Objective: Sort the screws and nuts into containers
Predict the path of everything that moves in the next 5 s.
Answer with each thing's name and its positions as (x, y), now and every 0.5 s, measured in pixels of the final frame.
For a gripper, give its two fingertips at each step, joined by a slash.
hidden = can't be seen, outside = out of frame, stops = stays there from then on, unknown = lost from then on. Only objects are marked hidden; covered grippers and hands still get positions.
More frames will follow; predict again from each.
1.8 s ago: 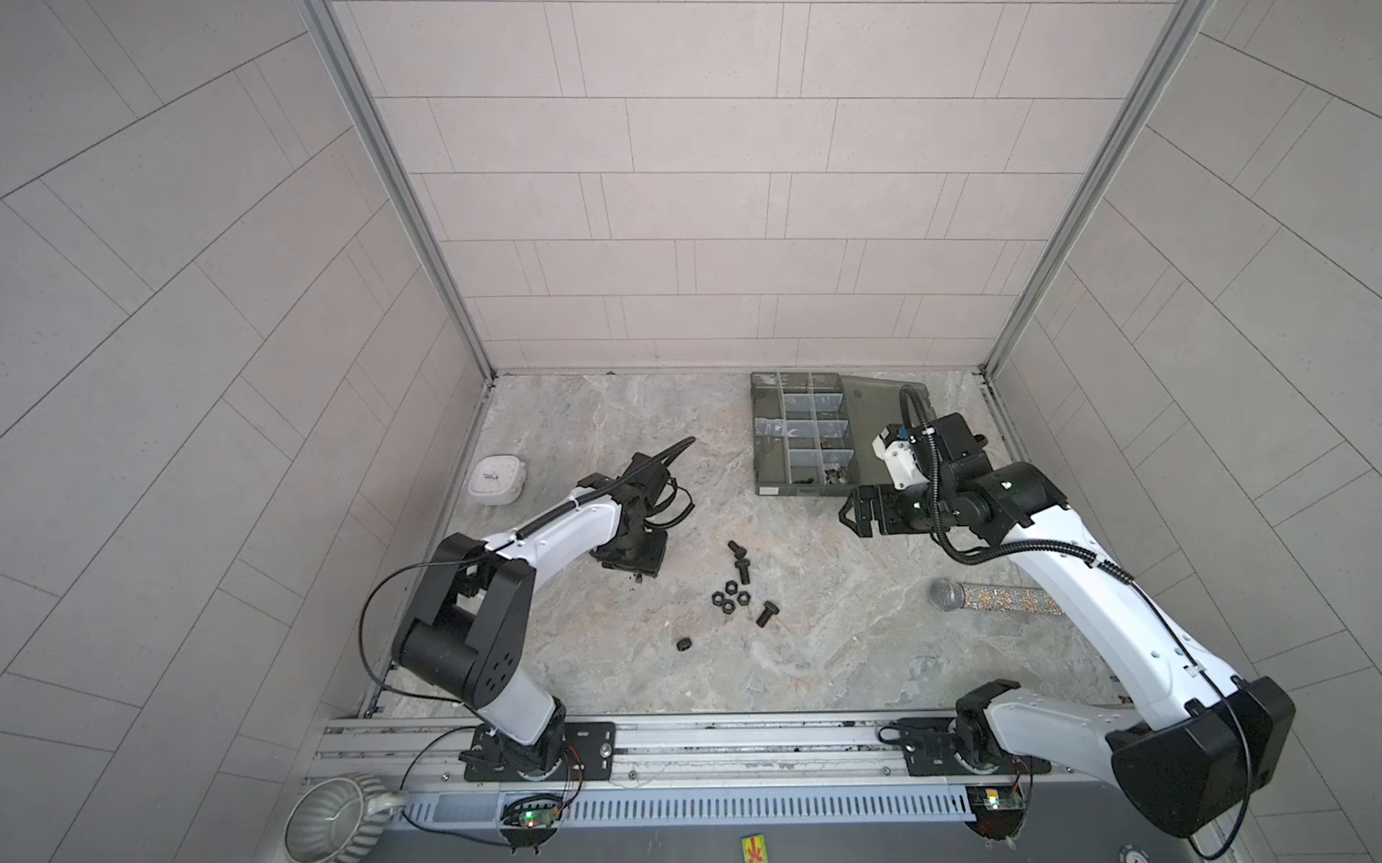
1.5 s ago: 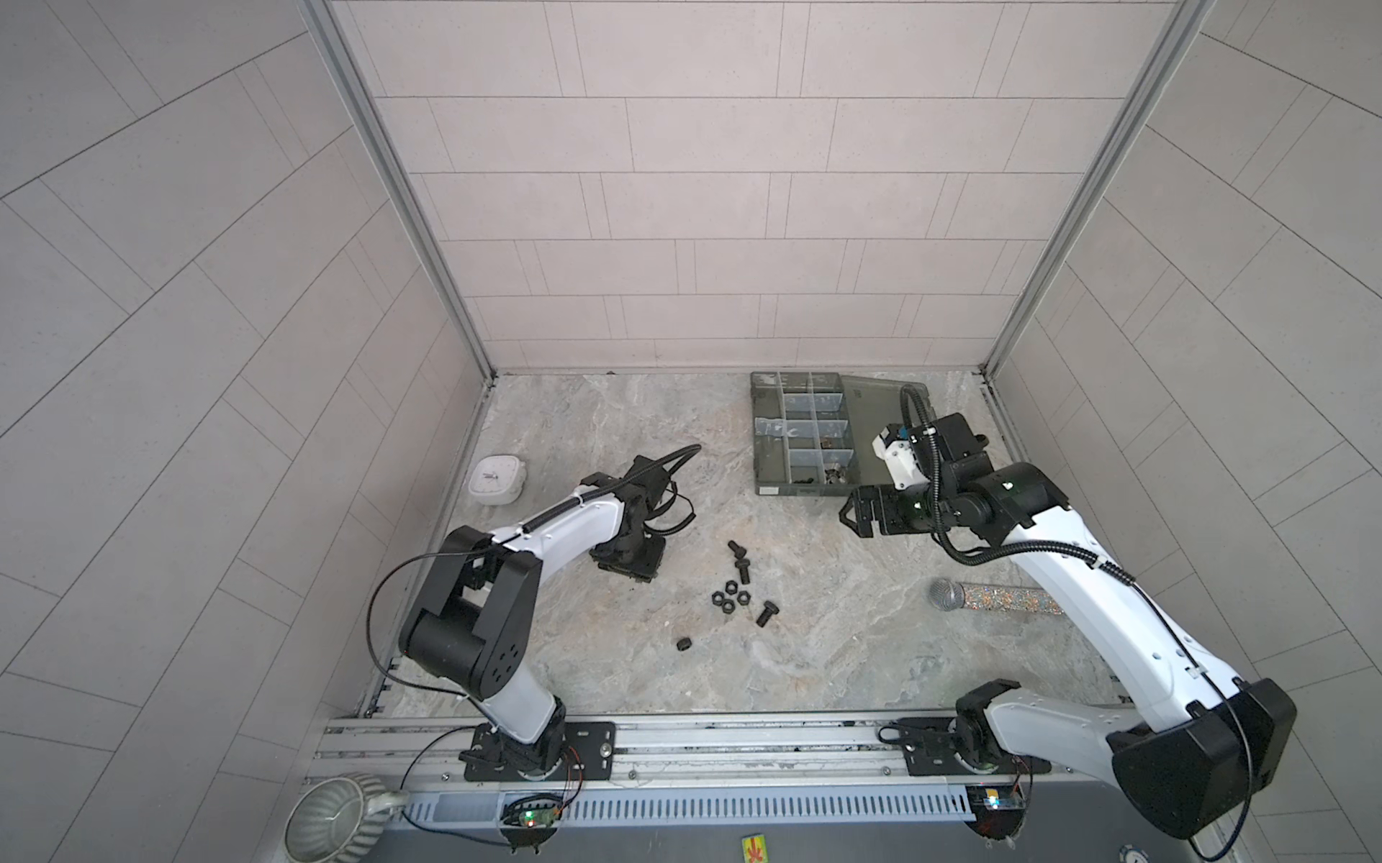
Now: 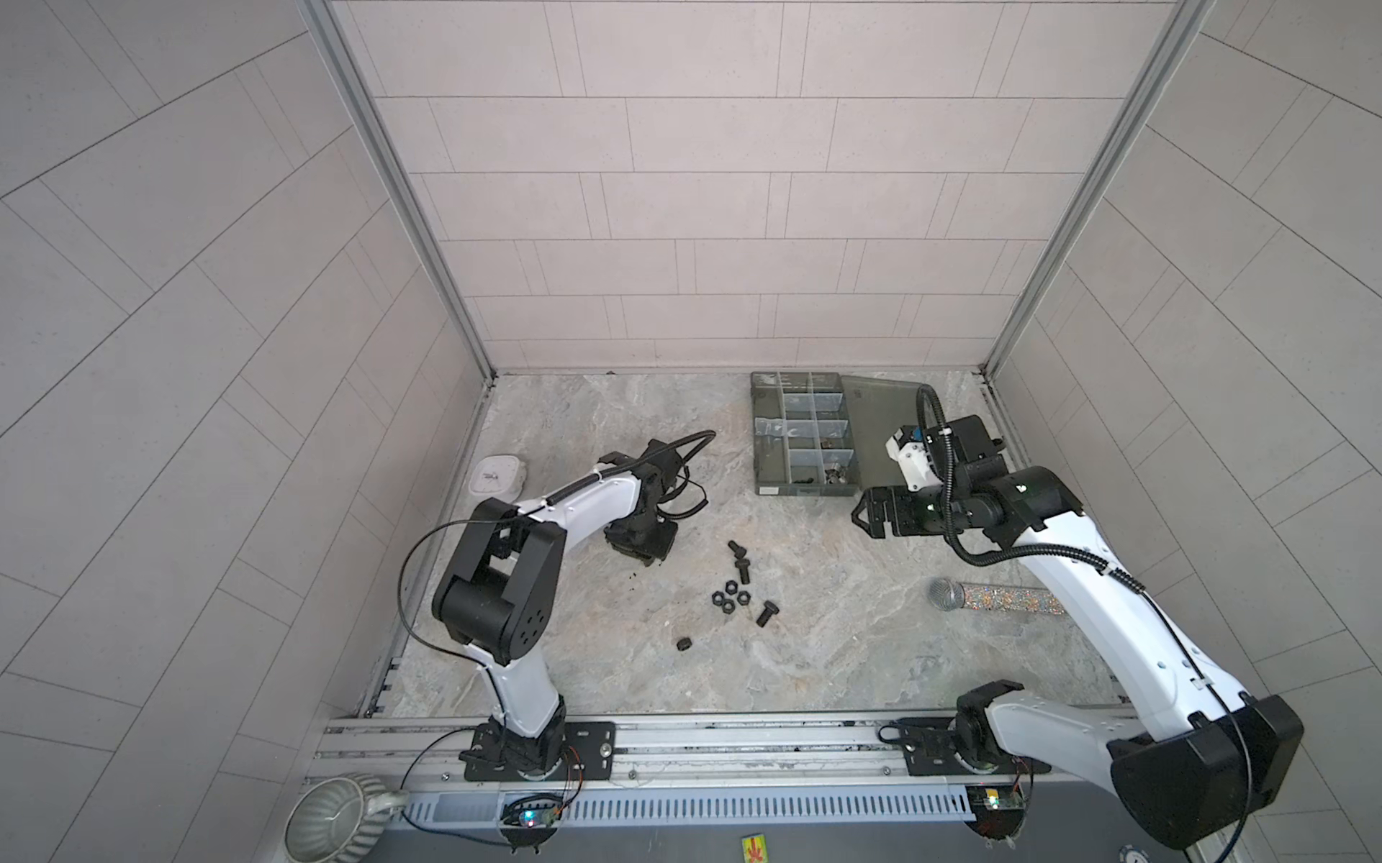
black wing nut: (648, 561) hidden hidden hidden (805, 479) stops
left gripper: (641, 557)/(654, 561) (720, 492)/(733, 496) (772, 459)/(784, 463) (784, 459)/(800, 463) (791, 458)/(812, 462) (712, 491)/(734, 491) (611, 533)/(635, 529) (600, 505)/(623, 497) (596, 499)/(620, 490) stops
right gripper: (853, 516)/(870, 535) (859, 516)/(876, 536) (865, 517)/(882, 538) (872, 519)/(888, 539) (878, 520)/(893, 539) (865, 516)/(882, 536) (849, 511)/(866, 531) (845, 498)/(862, 516) (842, 487)/(858, 504) (838, 477)/(853, 494) (831, 475)/(846, 488)

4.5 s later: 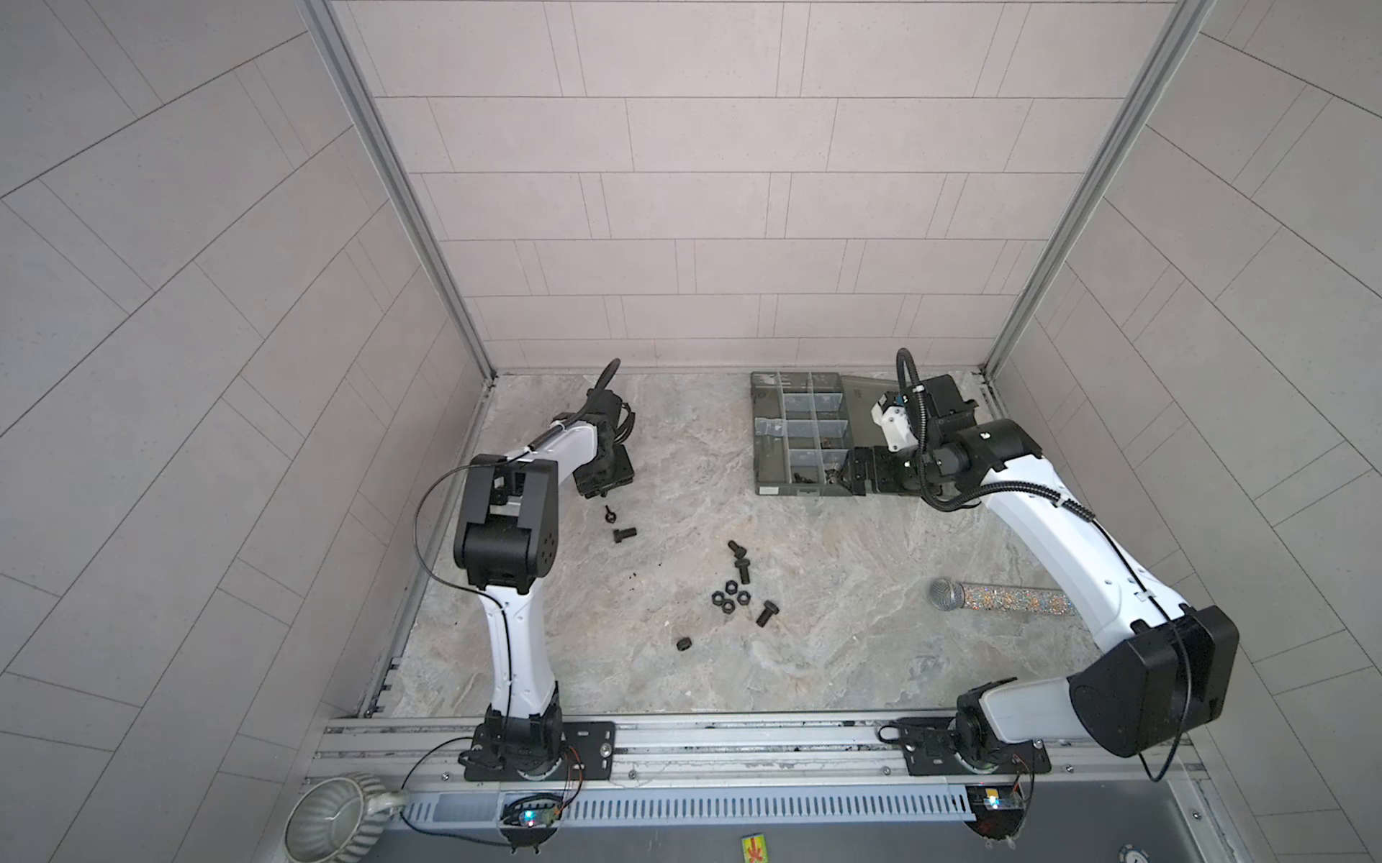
black wing nut: (605, 492) (605, 492) (613, 485) hidden hidden (797, 472) (799, 472) hidden hidden hidden hidden
left gripper: (596, 494)/(618, 485) (598, 490)/(611, 485) (607, 485)/(620, 483) (706, 467)/(719, 469) (767, 466)/(780, 468) (788, 469)/(801, 472) (785, 462)/(805, 464) (726, 479)/(748, 479) (654, 504)/(677, 501) (596, 523)/(620, 517) (598, 518)/(620, 513)
right gripper: (838, 477)/(853, 494) (831, 475)/(846, 488) (836, 481)/(851, 498) (864, 508)/(881, 529) (893, 529)/(910, 554) (909, 540)/(924, 567) (911, 540)/(926, 568) (875, 520)/(889, 544) (829, 496)/(843, 514) (792, 477)/(805, 490) (790, 477)/(803, 490)

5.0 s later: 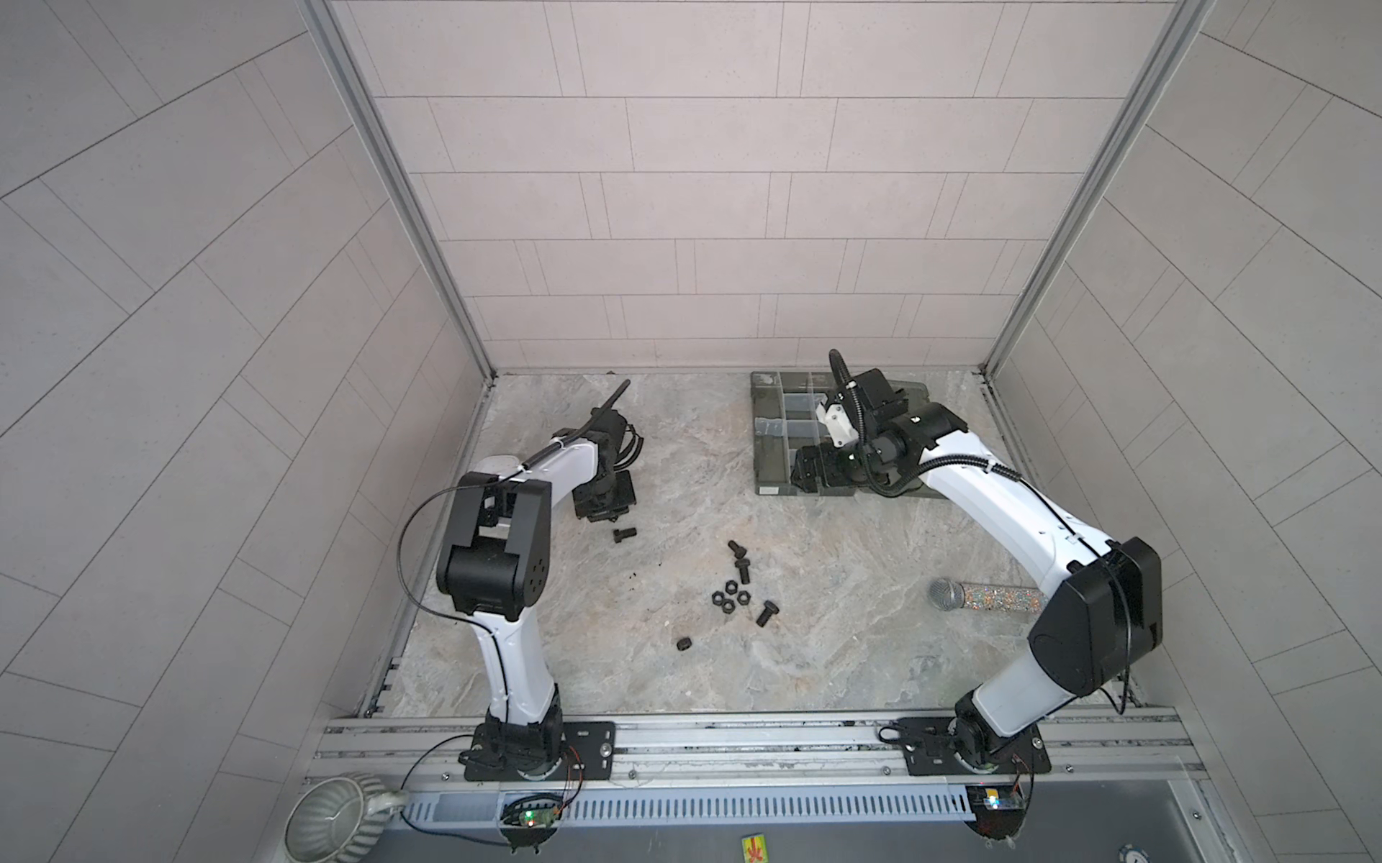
black wing nut: (609, 513) (609, 513) (609, 513) hidden hidden hidden (810, 470) stops
left gripper: (598, 518)/(620, 513) (602, 516)/(615, 513) (602, 516)/(615, 513) (662, 483)/(675, 482) (727, 463)/(740, 463) (778, 465)/(791, 465) (794, 459)/(812, 459) (730, 471)/(753, 469) (652, 526)/(677, 523) (606, 556)/(632, 551) (602, 544)/(627, 539)
right gripper: (790, 477)/(803, 490) (790, 477)/(803, 490) (790, 477)/(803, 490) (820, 496)/(834, 513) (848, 518)/(863, 539) (871, 538)/(885, 562) (887, 543)/(901, 569) (881, 536)/(897, 559) (854, 524)/(869, 543) (822, 522)/(837, 536) (811, 505)/(826, 516)

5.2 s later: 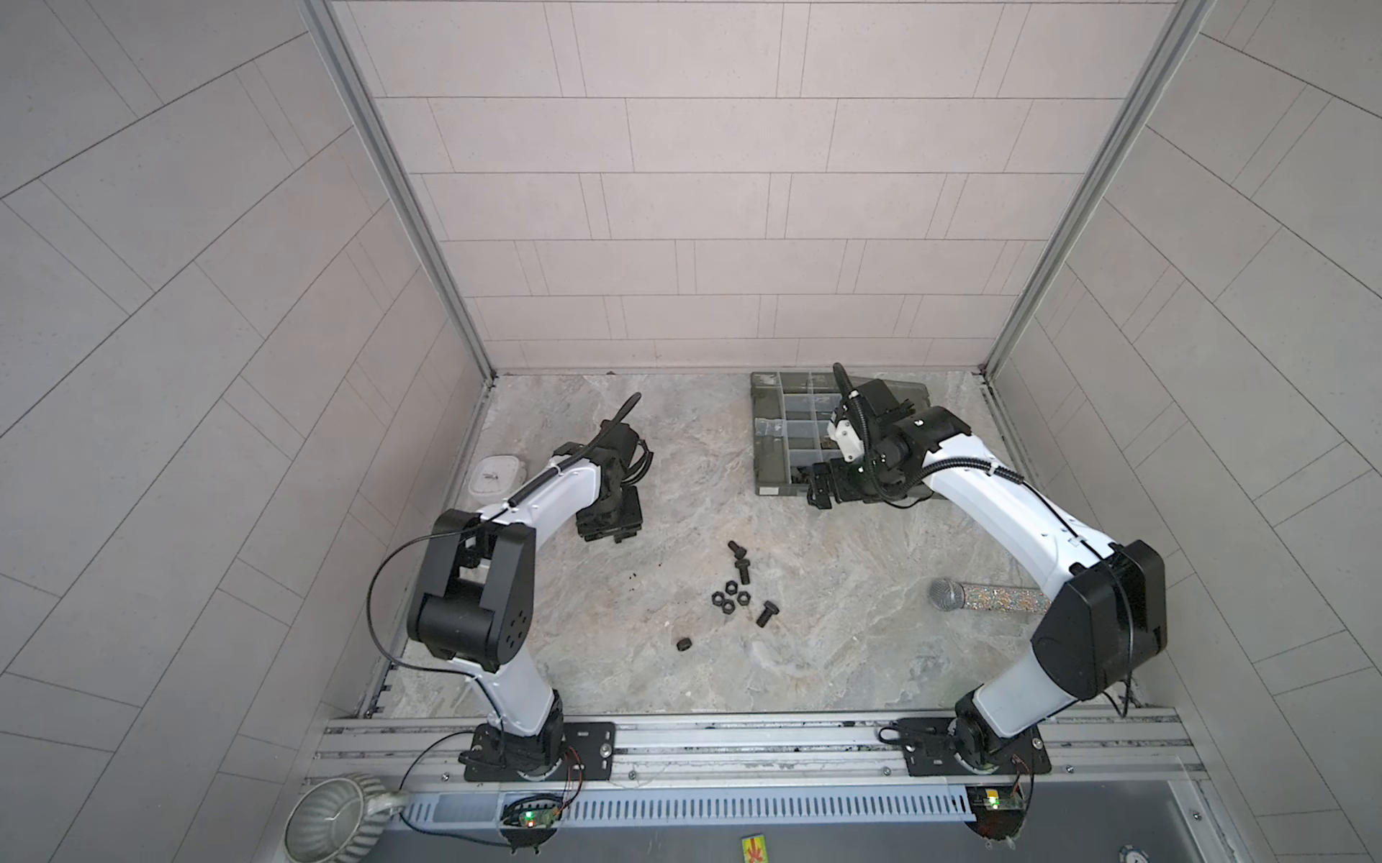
black hex bolt: (624, 533) (624, 533) (624, 533) (624, 534) (624, 539) (700, 462) (749, 450) (767, 459) (771, 470) stops
left gripper: (605, 537)/(628, 533) (609, 534)/(631, 535) (613, 531)/(633, 536) (616, 529)/(634, 537) (620, 531)/(633, 537) (695, 455)/(708, 460) (743, 444)/(756, 448) (756, 447)/(772, 449) (746, 454)/(768, 457) (738, 517)/(758, 526) (741, 601)/(758, 614)
right gripper: (808, 496)/(823, 507) (808, 495)/(822, 507) (809, 495)/(821, 507) (811, 495)/(822, 507) (814, 496)/(825, 509) (838, 507)/(849, 520) (850, 514)/(863, 527) (856, 511)/(869, 525) (857, 508)/(870, 523) (858, 513)/(873, 529) (865, 529)/(881, 547)

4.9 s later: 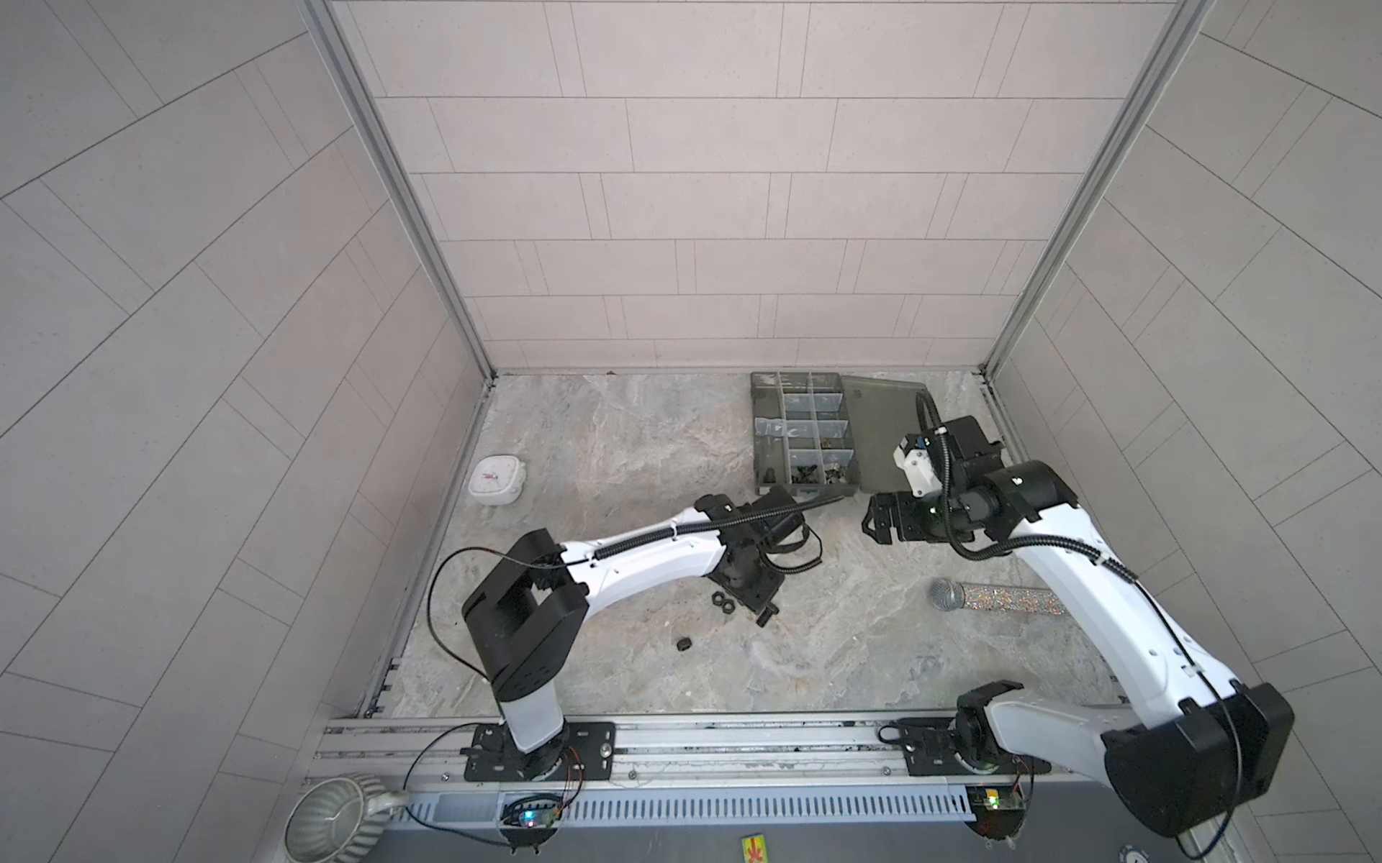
black hex bolt: (767, 613) hidden hidden hidden hidden hidden (775, 453) stops
left gripper: (741, 598)/(758, 611) (743, 615)/(760, 628) (754, 615)/(767, 626) (763, 604)/(774, 613) (763, 509)/(774, 516) (760, 471)/(774, 476) (756, 452)/(775, 457) (714, 473)/(735, 477) (694, 527)/(717, 528) (702, 542)/(726, 542) (714, 545)/(738, 545)
right gripper: (862, 524)/(879, 542) (877, 546)/(892, 567) (888, 554)/(901, 576) (889, 554)/(902, 576) (879, 530)/(892, 550) (875, 510)/(887, 526) (873, 491)/(884, 505) (857, 493)/(871, 504) (841, 518)/(856, 531) (853, 544)/(868, 561) (860, 545)/(873, 565)

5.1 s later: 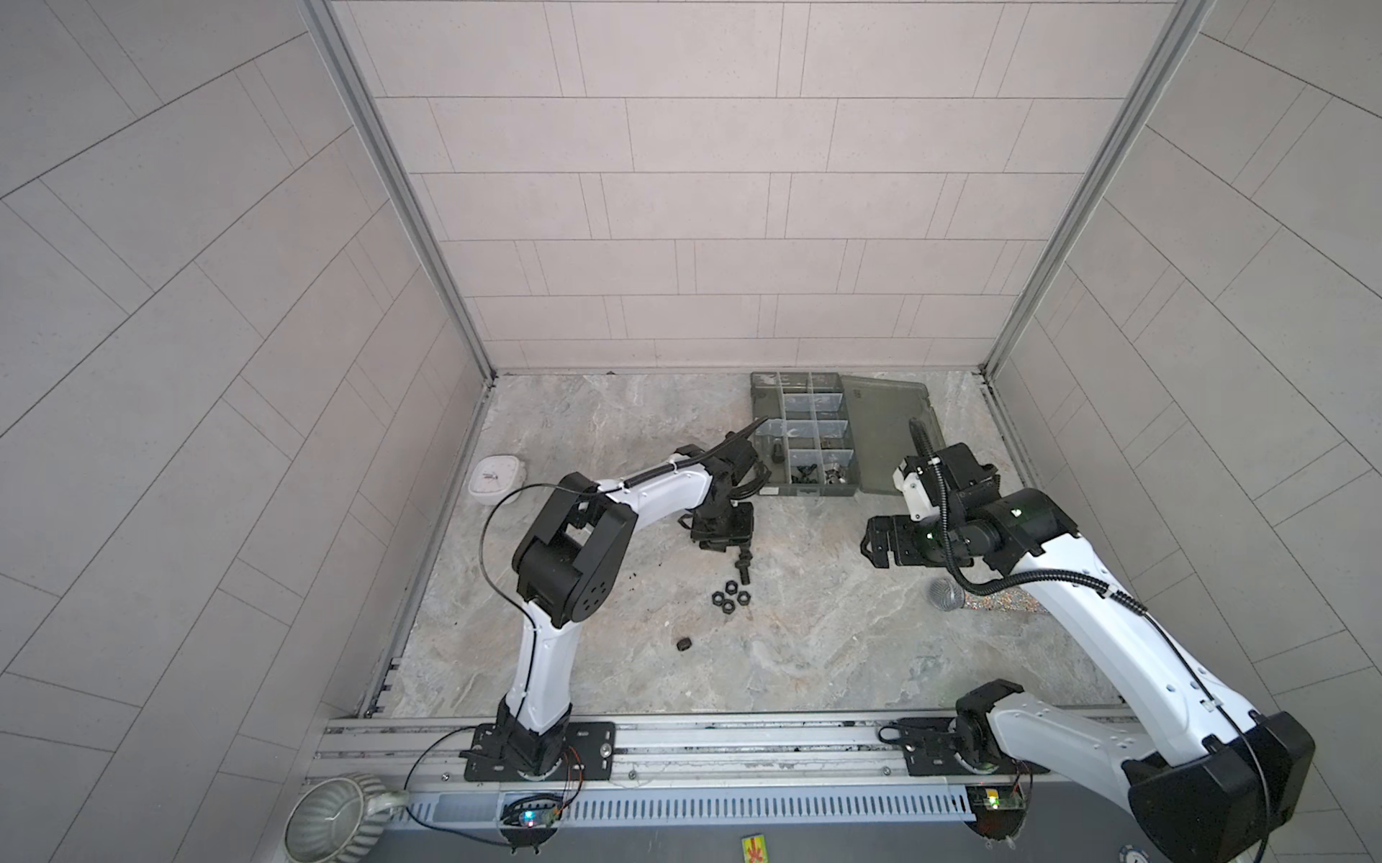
black hex bolt: (736, 548) (736, 548) (736, 548) (738, 546) (743, 524) (750, 474) (758, 450) (764, 448) stops
left gripper: (717, 546)/(741, 546) (723, 547)/(745, 545) (729, 547)/(748, 546) (732, 544)/(747, 542) (737, 522)/(752, 519) (744, 472)/(759, 470) (748, 450)/(764, 446) (751, 450)/(769, 446) (736, 485)/(757, 482) (709, 541)/(733, 541) (716, 566)/(740, 566)
right gripper: (862, 546)/(875, 565) (867, 552)/(880, 571) (875, 554)/(888, 574) (880, 554)/(893, 573) (880, 546)/(893, 565) (877, 532)/(890, 547) (870, 508)/(881, 520) (865, 497)/(875, 510) (856, 507)/(868, 520) (843, 525)/(857, 538) (852, 548)/(867, 566)

